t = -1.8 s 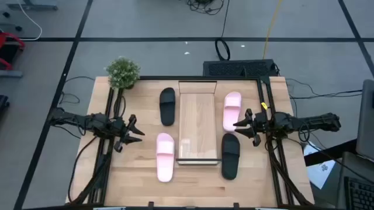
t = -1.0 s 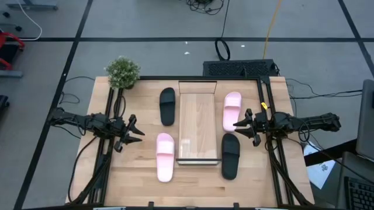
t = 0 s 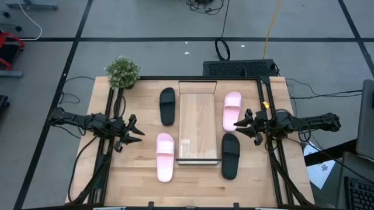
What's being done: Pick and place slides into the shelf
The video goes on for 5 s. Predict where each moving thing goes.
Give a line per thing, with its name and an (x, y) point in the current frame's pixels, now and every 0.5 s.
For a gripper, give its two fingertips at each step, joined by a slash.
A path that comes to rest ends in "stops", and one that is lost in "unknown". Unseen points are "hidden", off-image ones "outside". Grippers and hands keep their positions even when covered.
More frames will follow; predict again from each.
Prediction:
robot's left gripper: (144, 136)/(142, 141) (145, 135)/(142, 140) (131, 108)/(130, 113) (120, 101)/(117, 105) (129, 90)/(130, 94) (152, 92)/(156, 96) (160, 99)/(163, 104) (159, 93)/(162, 96) (161, 94)/(164, 97) (165, 100)/(168, 103) (163, 95)/(166, 97)
robot's right gripper: (235, 130)/(234, 126) (260, 110)/(256, 106) (263, 94)/(261, 92) (264, 90)/(262, 89) (273, 89)/(270, 87) (265, 90)/(263, 86) (266, 91)/(263, 88) (258, 91)/(258, 88) stops

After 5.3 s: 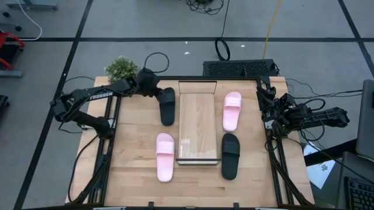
robot's left gripper: (164, 91)/(167, 93) (166, 90)/(169, 93) (171, 93)/(173, 96) (172, 91)/(174, 94) (168, 87)/(172, 91) (171, 90)/(174, 92) (161, 82)/(165, 86) (166, 88)/(168, 94) (167, 91)/(168, 96) stops

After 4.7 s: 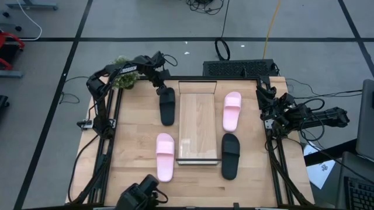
robot's left gripper: (166, 90)/(168, 95) (167, 91)/(169, 96) (167, 94)/(167, 98) (167, 96)/(168, 101) (166, 97)/(166, 101) (165, 96)/(166, 101) (166, 96)/(167, 101) (167, 96)/(167, 102) (167, 97)/(168, 102) (167, 99)/(167, 104) (167, 101)/(167, 102)

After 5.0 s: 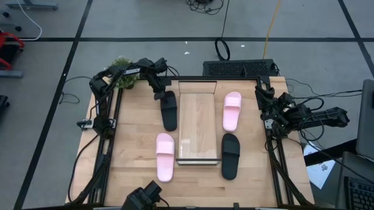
black slide sandal: (169, 111) (164, 92) (159, 76) (158, 77) (190, 98) (200, 127) (197, 138) (197, 142) (197, 144) (198, 146) (200, 147)
robot's left gripper: (167, 101)/(167, 102) (167, 93)/(167, 93) (160, 74)/(160, 74) (155, 71)/(155, 71) (188, 97)/(188, 97) (196, 127)/(196, 127) (194, 138)/(194, 138) (192, 143)/(192, 143) stops
robot's right gripper: (256, 90)/(256, 87) (256, 90)/(256, 87) (256, 90)/(256, 87) (262, 87)/(262, 84) (263, 83)/(264, 81) (264, 81)/(265, 79) (267, 80)/(269, 78) stops

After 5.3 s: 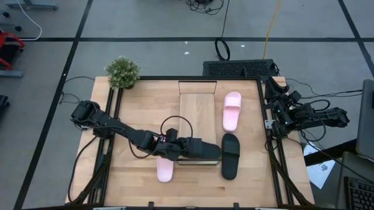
robot's left gripper: (192, 148)/(192, 148) (190, 152)/(190, 152) (189, 153)/(190, 153) (190, 152)/(190, 152) (190, 154)/(191, 153) (189, 154)/(190, 153) (186, 154)/(190, 154) stops

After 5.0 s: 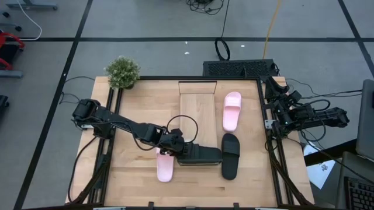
robot's left gripper: (186, 155)/(190, 155) (186, 154)/(190, 154) (186, 155)/(190, 155) (185, 156)/(190, 156) (183, 156)/(188, 156) (172, 149)/(176, 150) (162, 153)/(167, 154) (160, 152)/(163, 156) (158, 155)/(161, 159) stops

